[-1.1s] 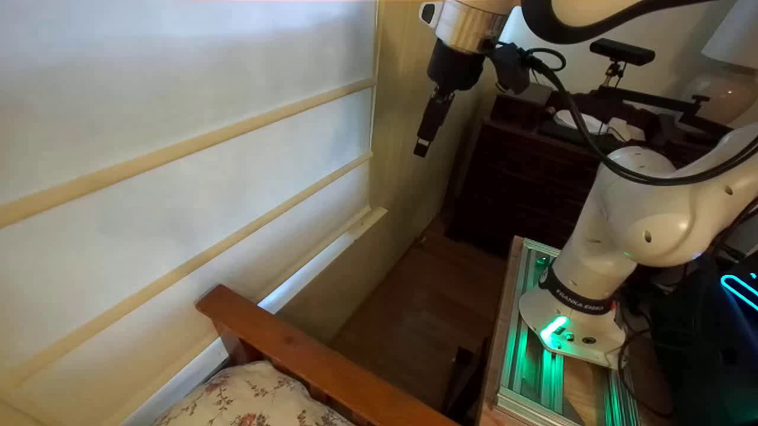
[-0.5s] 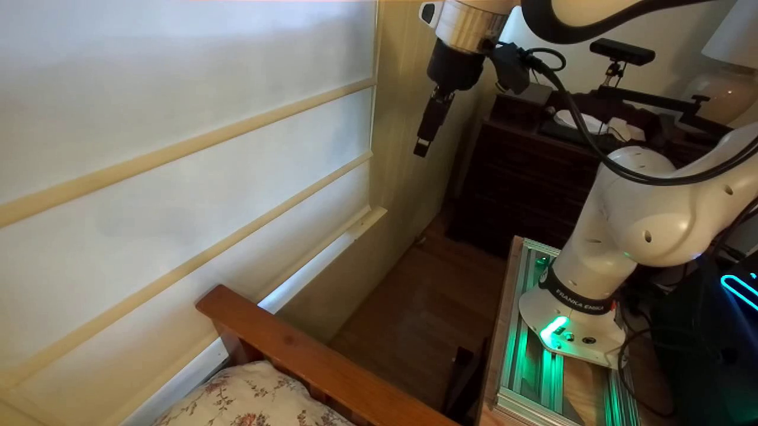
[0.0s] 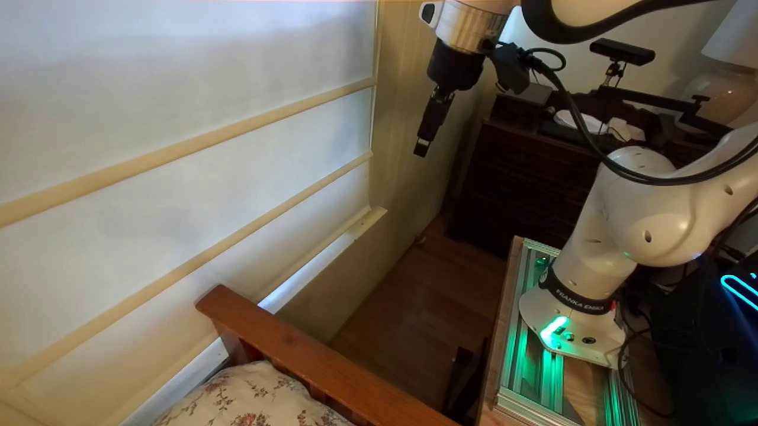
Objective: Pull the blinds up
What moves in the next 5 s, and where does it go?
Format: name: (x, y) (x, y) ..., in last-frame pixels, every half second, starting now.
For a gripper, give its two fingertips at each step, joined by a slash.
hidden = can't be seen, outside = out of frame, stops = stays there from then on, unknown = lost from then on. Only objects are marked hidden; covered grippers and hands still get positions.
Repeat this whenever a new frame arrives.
gripper: (430, 131)/(420, 153) (420, 73)/(407, 94) outside outside outside outside outside outside outside outside outside

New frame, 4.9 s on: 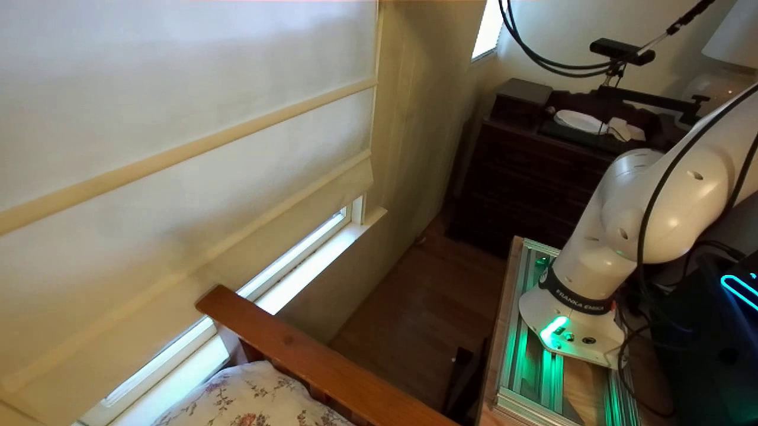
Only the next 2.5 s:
cream fabric window blind: (167, 166) (167, 153) stops
pull cord with white tassels: hidden (411, 45) (417, 80) (402, 76) (379, 70) (375, 68)
gripper: outside (405, 44)/(405, 44) (417, 96)/(417, 97) (417, 107)/(414, 109) (421, 109)/(411, 117) (433, 82)/(414, 94)

